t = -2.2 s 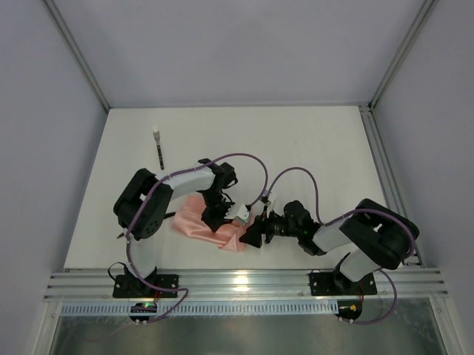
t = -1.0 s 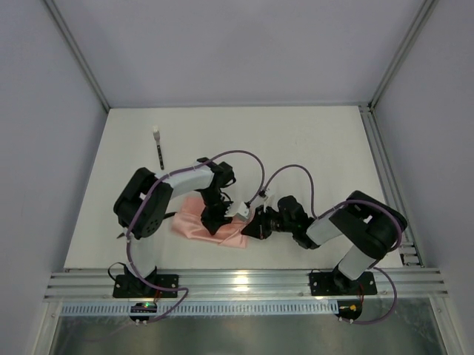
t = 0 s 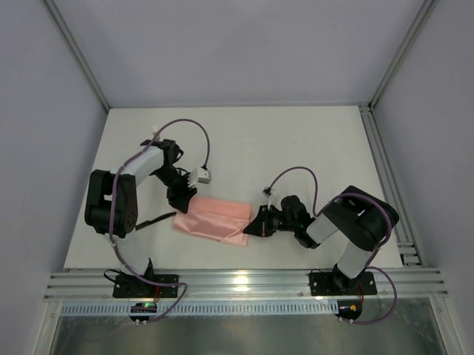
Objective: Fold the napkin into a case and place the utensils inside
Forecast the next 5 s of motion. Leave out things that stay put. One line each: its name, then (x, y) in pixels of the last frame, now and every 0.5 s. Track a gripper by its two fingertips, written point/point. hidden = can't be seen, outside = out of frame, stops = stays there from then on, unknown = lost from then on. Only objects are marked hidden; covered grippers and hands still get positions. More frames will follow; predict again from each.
robot's left gripper: (187, 206)/(187, 213) (185, 216)/(185, 216) (188, 214)/(188, 214) (188, 215)/(188, 215) (186, 219)/(186, 219) (186, 210)/(188, 215) (202, 202)/(204, 213) (216, 205)/(218, 219) (219, 210)/(219, 215) (220, 214)/(220, 221) (210, 205)/(213, 214)
robot's right gripper: (244, 230)/(244, 230) (243, 230)/(243, 230) (240, 229)/(244, 227) (238, 203)/(241, 202) (225, 204)/(225, 204) stops

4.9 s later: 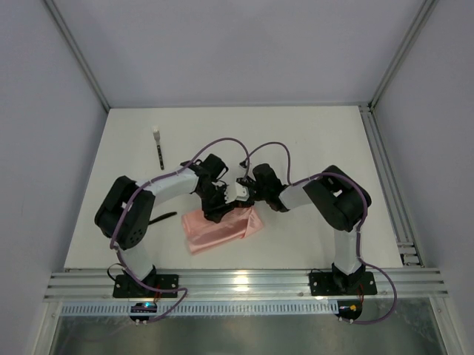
robot's left gripper: (218, 212)/(219, 222) (200, 208)/(204, 217) (200, 208)/(203, 217) (206, 203)/(209, 212) (213, 214)/(215, 222) (213, 216)/(215, 223) (213, 216)/(215, 222) (206, 208)/(210, 219) (225, 217)/(226, 230) (246, 217)/(247, 225) (247, 219)/(248, 224)
robot's right gripper: (225, 206)/(225, 206) (222, 204)/(225, 203) (236, 186)/(241, 184) (251, 215)/(256, 212) (250, 212)/(251, 212) (252, 212)/(252, 212) (253, 209)/(253, 209) (246, 209)/(246, 209) (245, 208)/(245, 208) (244, 209)/(244, 209) (248, 206)/(251, 206)

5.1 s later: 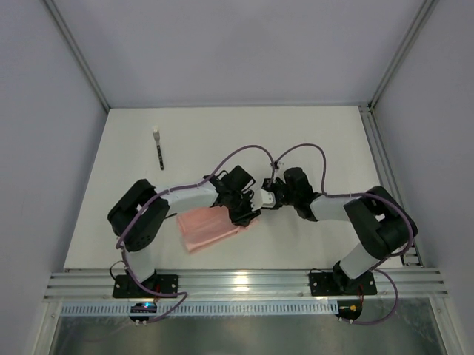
robot's left gripper: (247, 219)/(248, 226) (245, 214)/(247, 227) (213, 225)/(214, 231) (200, 235)/(201, 243) (198, 226)/(200, 238) (193, 241)/(194, 252) (193, 241)/(193, 252) (225, 217)/(226, 218) (229, 232)/(229, 233) (221, 235)/(221, 236) (201, 245)/(201, 246)
robot's right gripper: (250, 203)/(254, 203) (257, 207)/(257, 207) (247, 221)/(247, 221) (244, 224)/(244, 224) (236, 213)/(236, 213) (230, 227)/(230, 227) stops

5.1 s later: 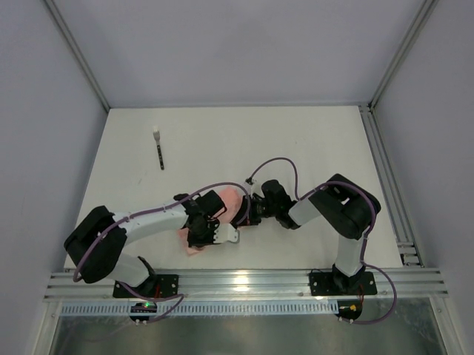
pink napkin: (210, 220) (210, 220) (209, 220) (207, 219) (207, 219) (207, 220) (208, 225) (207, 223) (207, 221) (206, 227) (206, 233)
robot's left gripper: (200, 246)/(200, 247) (193, 247)/(193, 248) (187, 213)/(191, 227) (185, 196)/(195, 207) (199, 198)/(206, 207) (208, 204)/(209, 205) (213, 213)/(213, 213) (207, 207)/(207, 207) (208, 203)/(208, 203) (218, 220)/(218, 220) (217, 224)/(217, 224)

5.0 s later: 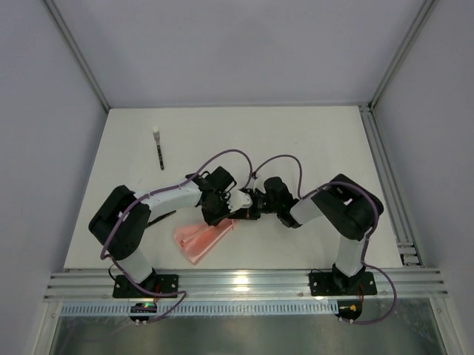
robot's left gripper: (217, 224)/(217, 224) (216, 224)/(216, 224) (215, 224)/(215, 224) (212, 230)/(212, 230) (212, 230)/(212, 230) (209, 222)/(210, 231) (193, 208)/(197, 216) (190, 224)/(193, 230) (192, 240)/(192, 247) (190, 246)/(190, 249) (191, 249)/(191, 249)
robot's right gripper: (229, 216)/(230, 216) (242, 195)/(247, 195) (235, 193)/(240, 185) (226, 211)/(228, 201) (219, 213)/(220, 205) (225, 214)/(225, 214) (228, 219)/(228, 219) (229, 224)/(229, 224) (233, 224)/(233, 224) (234, 225)/(235, 222) (237, 233)/(239, 218)

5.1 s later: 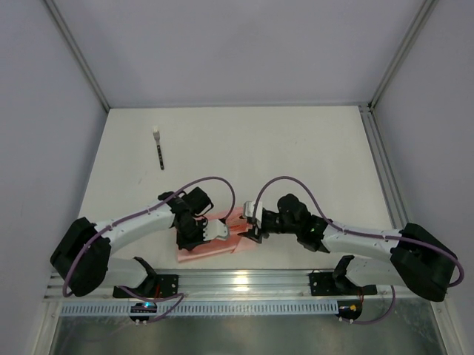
pink napkin: (215, 236) (216, 234) (215, 234) (214, 236) (211, 236) (207, 232) (205, 230) (205, 232) stops
robot's left gripper: (191, 250)/(191, 250) (195, 232)/(196, 239) (183, 215)/(191, 225) (183, 223)/(189, 228) (188, 227)/(188, 227) (191, 232)/(191, 232) (193, 242)/(193, 242) (194, 251)/(194, 251) stops
robot's right gripper: (237, 233)/(239, 218) (240, 223)/(243, 212) (239, 222)/(241, 219) (223, 244)/(223, 244) (217, 243)/(217, 243) (212, 234)/(212, 234) (209, 230)/(209, 230) (209, 230)/(209, 230) (223, 222)/(228, 222) (225, 200)/(235, 200) (221, 202)/(225, 202)

